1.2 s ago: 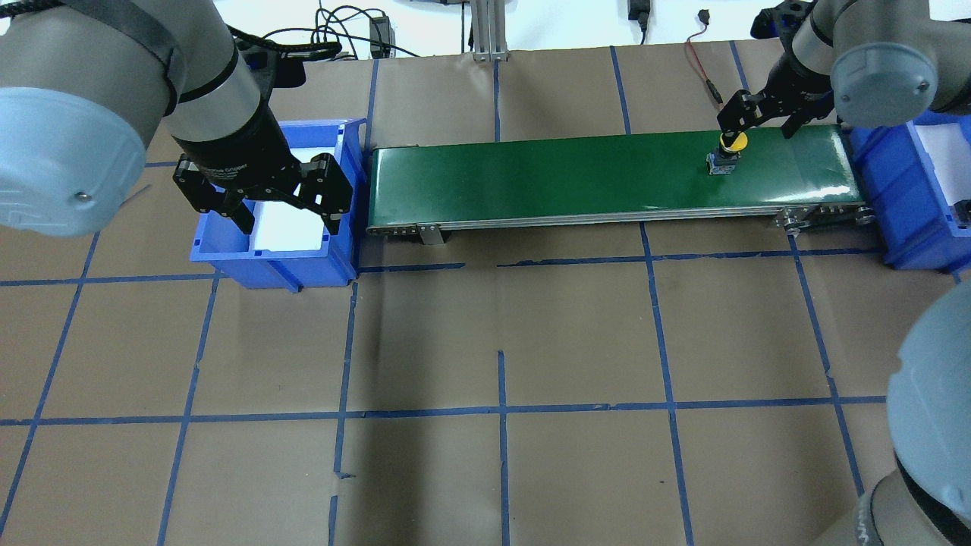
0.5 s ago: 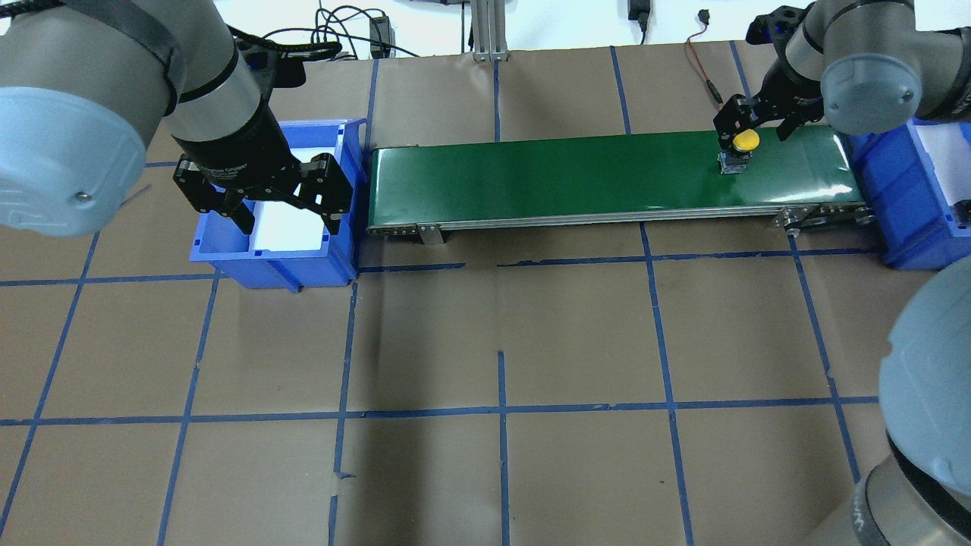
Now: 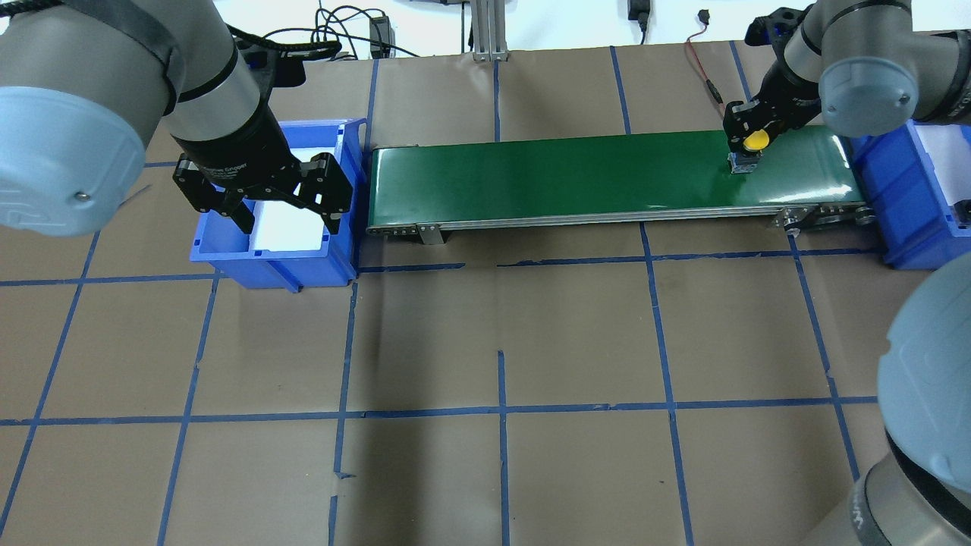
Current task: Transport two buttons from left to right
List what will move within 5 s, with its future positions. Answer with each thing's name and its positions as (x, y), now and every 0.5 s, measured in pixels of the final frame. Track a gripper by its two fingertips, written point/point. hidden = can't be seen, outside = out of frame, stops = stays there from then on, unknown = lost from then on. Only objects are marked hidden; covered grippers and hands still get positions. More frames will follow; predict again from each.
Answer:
yellow push button: (750, 150) (818, 125) (882, 103) (905, 121) (928, 140) (949, 156) (941, 156) stops
robot's right gripper: (733, 144)/(771, 138) (752, 131)/(776, 128) (875, 96)/(903, 92) outside (961, 133)/outside (942, 150)/(966, 148) (939, 149)/outside outside outside (870, 133)/(952, 116) (737, 164)/(816, 150)

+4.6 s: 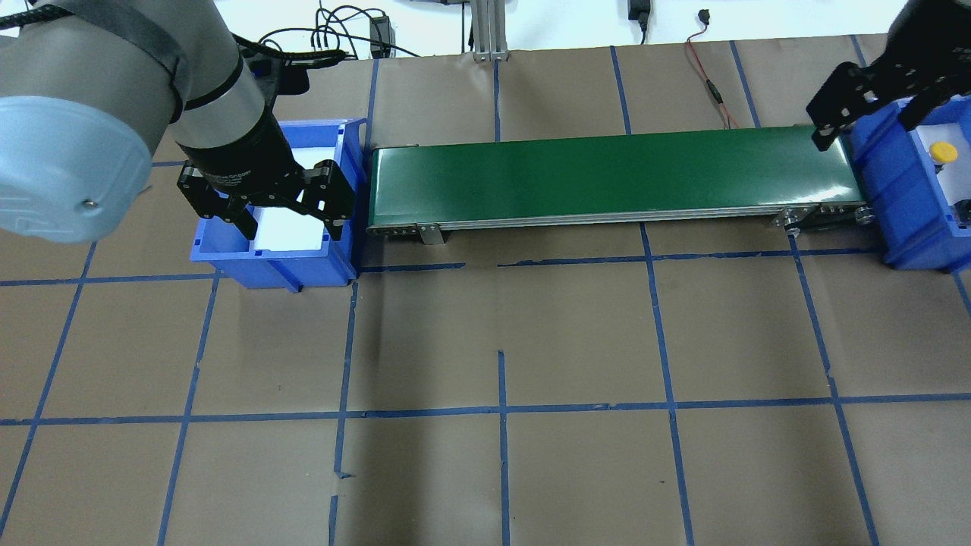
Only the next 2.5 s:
robot's right gripper: (827, 141)/(908, 123) (714, 172)/(794, 163) (704, 167)/(784, 162) (708, 161)/(790, 150) (702, 163)/(782, 152) (701, 163)/(782, 152)

